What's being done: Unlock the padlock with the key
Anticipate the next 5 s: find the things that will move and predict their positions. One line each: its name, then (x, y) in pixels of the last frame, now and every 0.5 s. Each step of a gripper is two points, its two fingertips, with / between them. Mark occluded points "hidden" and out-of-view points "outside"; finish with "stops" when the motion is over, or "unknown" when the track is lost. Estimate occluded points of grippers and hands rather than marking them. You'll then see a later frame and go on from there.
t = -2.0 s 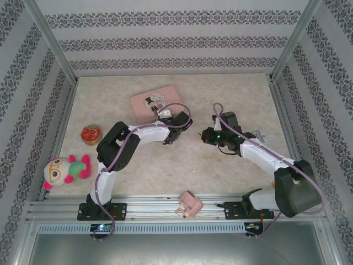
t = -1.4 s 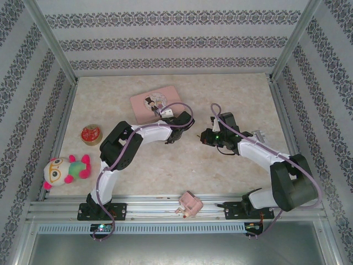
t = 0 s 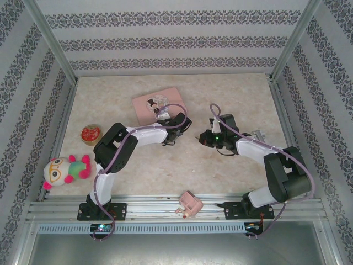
pink tin box: (159, 107) (164, 110) (166, 110) stops
small key: (197, 139) (196, 143) (194, 144) (193, 142) (191, 140) (190, 138) stops
robot's left gripper: (168, 133)/(172, 131) (177, 136)/(181, 133) (179, 136)/(183, 133) (182, 134)/(185, 131) stops
robot's right gripper: (199, 139)/(199, 139) (199, 145)/(199, 145) (196, 143)/(196, 143) (194, 143)/(194, 143) (192, 140)/(192, 140) stops

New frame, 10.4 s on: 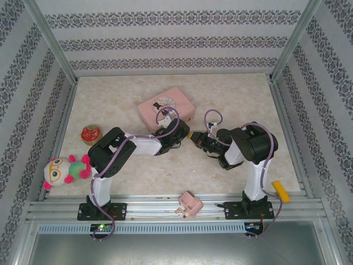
pink tin box: (166, 109) (166, 109) (166, 109) (165, 109) (164, 109) (166, 110) (168, 111) (171, 112) (174, 113) stops
small key: (188, 135) (188, 134) (188, 134) (188, 134) (188, 133) (188, 134) (188, 136) (189, 138) (191, 140) stops
robot's left gripper: (183, 131)/(186, 128) (183, 131)/(186, 128) (183, 131)/(186, 128) (183, 130)/(186, 128) (182, 130)/(185, 127) (184, 132)/(186, 129) (184, 135)/(187, 132) (184, 135)/(187, 132) (188, 138)/(191, 135) stops
robot's right gripper: (189, 135)/(189, 135) (189, 135)/(189, 135) (189, 135)/(189, 135) (188, 134)/(188, 134) (187, 134)/(187, 134) (189, 136)/(189, 136) (188, 139)/(188, 139) (187, 138)/(188, 140) (191, 142)/(192, 144) (193, 141)/(195, 144) (195, 140)/(197, 142)

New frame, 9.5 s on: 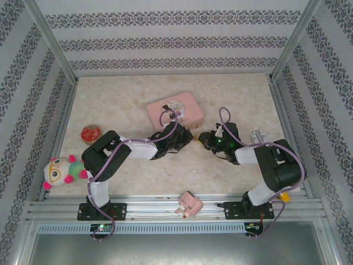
small key: (195, 139) (194, 139) (194, 139) (193, 138) (193, 138) (193, 139) (193, 140) (193, 140) (193, 141) (193, 143) (191, 145)
robot's right gripper: (196, 138)/(197, 139) (195, 136)/(195, 137) (194, 136)/(194, 136) (193, 135)/(194, 137) (193, 135)/(196, 137) (192, 136)/(195, 138) (193, 138)/(195, 140) (195, 141)/(196, 142) (193, 136)/(194, 136) (197, 136)/(198, 136) (199, 147)/(203, 147)

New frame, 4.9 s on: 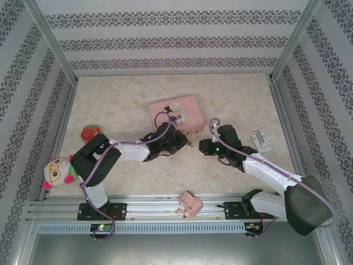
pink tin box: (176, 117) (177, 117) (177, 116) (177, 116) (177, 116) (175, 115) (175, 115) (174, 114) (173, 113) (171, 110) (170, 110)
small key: (191, 145) (190, 145) (189, 145) (188, 145) (188, 144) (187, 143) (187, 142) (186, 141) (186, 139) (184, 135) (183, 134)
small brass padlock: (189, 142) (188, 141) (186, 141) (185, 140) (185, 140) (185, 139) (184, 138) (184, 137) (184, 135) (181, 131) (180, 131)
robot's left gripper: (187, 141)/(187, 141) (186, 141)/(187, 141) (186, 141)/(187, 140) (186, 141)/(187, 140) (186, 141)/(187, 140) (186, 140)/(186, 140) (186, 139)/(186, 139) (185, 139)/(186, 138) (178, 143)/(188, 135) (173, 139)/(186, 128) (168, 138)/(181, 127)
robot's right gripper: (199, 144)/(202, 145) (197, 148)/(201, 147) (192, 149)/(197, 147) (190, 149)/(194, 147) (189, 146)/(192, 145) (189, 145)/(189, 144) (189, 144)/(189, 144) (188, 143)/(188, 143) (188, 140)/(188, 140) (185, 135)/(185, 135) (183, 134)/(183, 134)

